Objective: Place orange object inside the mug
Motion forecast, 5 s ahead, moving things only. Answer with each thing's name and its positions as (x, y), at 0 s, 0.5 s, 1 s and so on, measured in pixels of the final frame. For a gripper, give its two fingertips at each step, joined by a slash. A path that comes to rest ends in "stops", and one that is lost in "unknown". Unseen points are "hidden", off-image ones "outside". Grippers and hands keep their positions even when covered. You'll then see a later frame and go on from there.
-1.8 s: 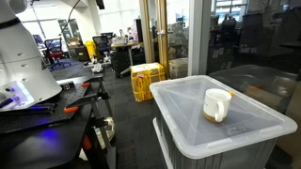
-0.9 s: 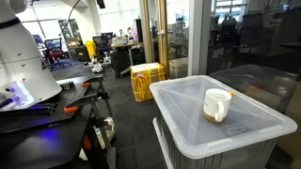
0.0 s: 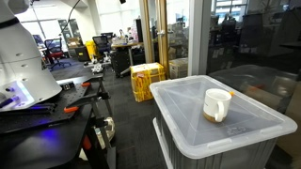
gripper: outside/(125, 2) outside/(138, 5) (155, 2)/(148, 11) (164, 9)/(156, 16) (174, 12)/(165, 18) (187, 19)/(176, 25) (190, 33)/(179, 37) (193, 46)/(182, 48) (193, 48)/(183, 49) (194, 54)/(182, 55) (201, 64)/(189, 63)

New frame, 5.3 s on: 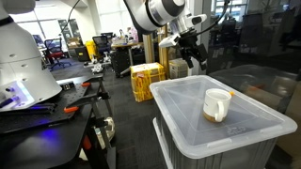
gripper: (204, 69)/(192, 68) (207, 77)/(195, 74) (210, 81)/(198, 77) (215, 82)/(202, 77) (219, 85)/(206, 81) (221, 90)/(207, 85) (222, 93)/(209, 88) (225, 92)/(212, 88) (224, 94)/(211, 89) (222, 96)/(214, 92) (221, 95)/(218, 94)

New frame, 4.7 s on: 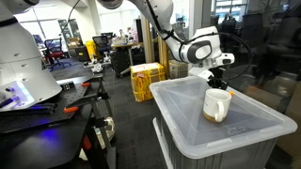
orange marker: (223, 94) (222, 94) (222, 91) (221, 88) (221, 82) (220, 76) (220, 70) (222, 65) (227, 62) (233, 63) (235, 65)
gripper: (221, 96)/(216, 94) (221, 95)/(218, 94) (222, 93)/(220, 92) (220, 90)/(217, 89) (217, 85)/(214, 84) (216, 78)/(213, 77) (217, 71)/(215, 71) (219, 66)/(217, 66) (223, 63)/(221, 63) (228, 64)/(226, 65) (230, 67)/(228, 67)

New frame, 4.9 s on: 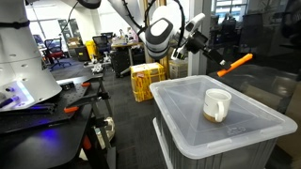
orange marker: (235, 65) (237, 63) (240, 57) (239, 59) (232, 66) (230, 74) (230, 80) (226, 88) (222, 95) (219, 101) (219, 101)
gripper: (230, 67)/(228, 67) (230, 66)/(230, 66) (233, 61)/(233, 61) (234, 60)/(234, 60) (224, 71)/(224, 70) (225, 76)/(224, 76) (225, 82)/(224, 81) (226, 84)/(226, 83) (225, 84)/(224, 83) (224, 83)/(222, 81) (228, 75)/(226, 73)

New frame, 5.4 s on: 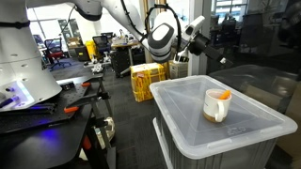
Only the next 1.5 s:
gripper: (232, 65)/(229, 65) (234, 53)/(230, 54) (233, 45)/(228, 47) (229, 40)/(223, 43)

